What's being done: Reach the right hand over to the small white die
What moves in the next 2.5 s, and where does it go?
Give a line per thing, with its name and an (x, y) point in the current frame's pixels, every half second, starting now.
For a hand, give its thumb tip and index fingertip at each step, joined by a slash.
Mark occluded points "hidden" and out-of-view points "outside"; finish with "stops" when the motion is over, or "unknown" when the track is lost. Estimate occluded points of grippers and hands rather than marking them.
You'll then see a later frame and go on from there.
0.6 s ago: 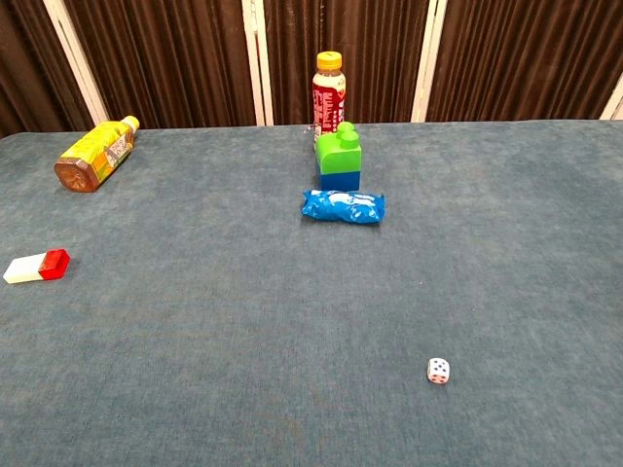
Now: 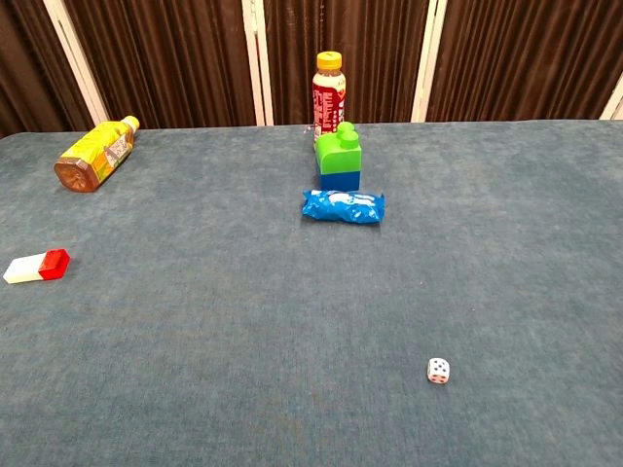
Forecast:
five-fingered robot hand: outside (621, 370)/(550, 306) (582, 407)/(477, 350) (551, 412)/(443, 361) (549, 412)/(443, 363) (552, 401)/(450, 352)

